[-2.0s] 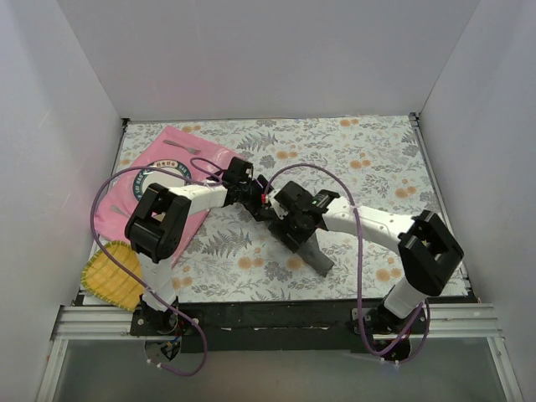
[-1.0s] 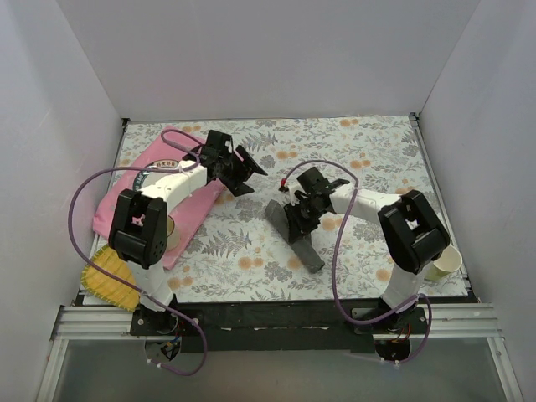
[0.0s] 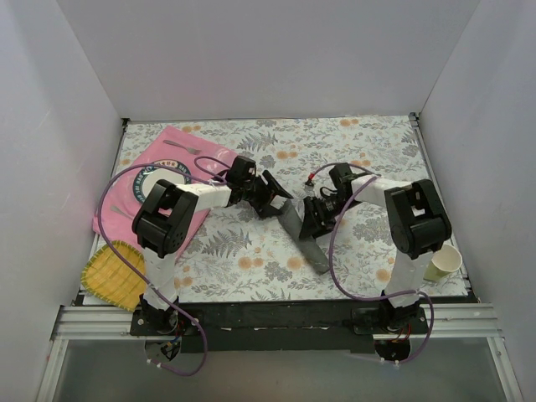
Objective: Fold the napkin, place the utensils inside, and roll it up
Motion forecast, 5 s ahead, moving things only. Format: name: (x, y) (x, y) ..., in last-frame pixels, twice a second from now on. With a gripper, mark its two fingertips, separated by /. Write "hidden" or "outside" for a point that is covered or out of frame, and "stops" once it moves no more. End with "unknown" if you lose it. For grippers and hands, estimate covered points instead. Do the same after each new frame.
rolled grey napkin: (303, 237) (306, 237) (307, 237) (306, 238) (295, 236) (289, 235) (288, 236) (287, 237) (288, 237) stops
robot's left gripper: (281, 212)/(292, 198) (282, 209)/(293, 195) (278, 206)/(290, 191) (268, 194)/(279, 178) (264, 197)/(275, 181) (268, 200)/(279, 183) (277, 207)/(288, 192) (276, 212)/(287, 197) (273, 198)/(286, 182) (237, 190)/(248, 171) (231, 191)/(242, 170)
robot's right gripper: (300, 237)/(308, 238) (311, 251)/(328, 244) (313, 247)/(330, 238) (300, 244)/(313, 232) (294, 238)/(299, 235) (283, 237)/(286, 237) (284, 236)/(290, 236) (290, 246)/(305, 238) (302, 252)/(318, 240) (279, 245)/(293, 228) (283, 239)/(292, 228)

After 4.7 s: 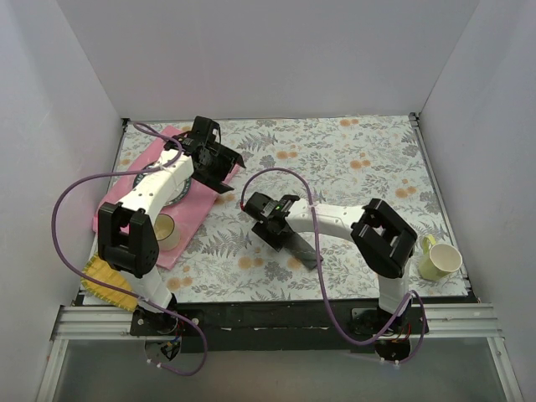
robot's left gripper: (232, 188)/(243, 168) (231, 192)/(242, 172) (242, 198)/(253, 179) (272, 199)/(280, 182) (284, 200)/(291, 185) (283, 208)/(292, 194) (286, 199)/(294, 185) (291, 217)/(299, 203) (289, 218)/(298, 205) (289, 217)/(298, 204) (289, 214)/(299, 200)
robot's right gripper: (281, 243)/(293, 227) (286, 235)/(289, 232) (281, 231)/(283, 230) (284, 231)/(285, 231) (288, 231)/(289, 231) (290, 231)/(292, 231) (291, 231)/(292, 232) (293, 231)/(294, 232) (300, 238)/(311, 237) (309, 252)/(320, 249) (301, 239)/(314, 236)

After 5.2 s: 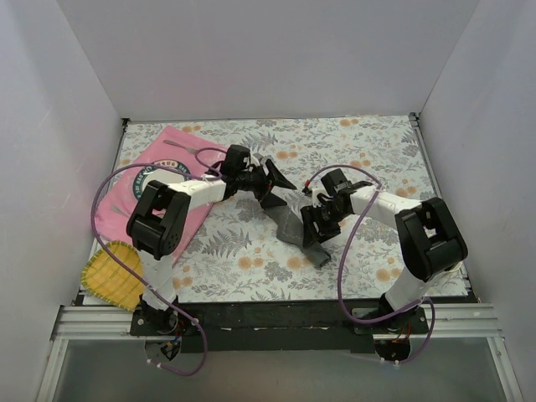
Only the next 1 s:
robot's left gripper: (286, 203)/(296, 188) (280, 177)/(290, 159) (254, 147)/(266, 132)
robot's right gripper: (304, 246)/(316, 242) (305, 220)/(321, 216) (330, 207)/(356, 205)

